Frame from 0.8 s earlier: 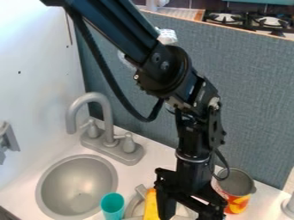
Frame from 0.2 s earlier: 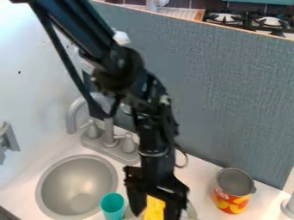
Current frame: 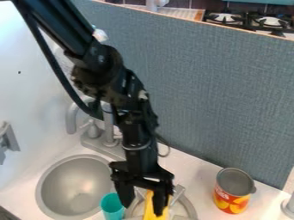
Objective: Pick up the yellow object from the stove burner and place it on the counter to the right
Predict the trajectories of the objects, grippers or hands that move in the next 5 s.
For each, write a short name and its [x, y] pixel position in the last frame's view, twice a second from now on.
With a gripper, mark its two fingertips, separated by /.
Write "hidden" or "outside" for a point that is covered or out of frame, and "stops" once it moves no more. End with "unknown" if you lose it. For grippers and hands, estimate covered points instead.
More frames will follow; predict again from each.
yellow wedge-shaped block: [156, 209] [156, 209] [157, 208] [160, 208] [163, 207] [166, 206] hidden hidden hidden hidden hidden
black robot gripper: [127, 207]/[158, 216] [127, 208]/[157, 214] [130, 209]/[158, 213] [137, 209]/[161, 214] [144, 210]/[165, 214] [149, 209]/[168, 214] outside outside outside outside outside

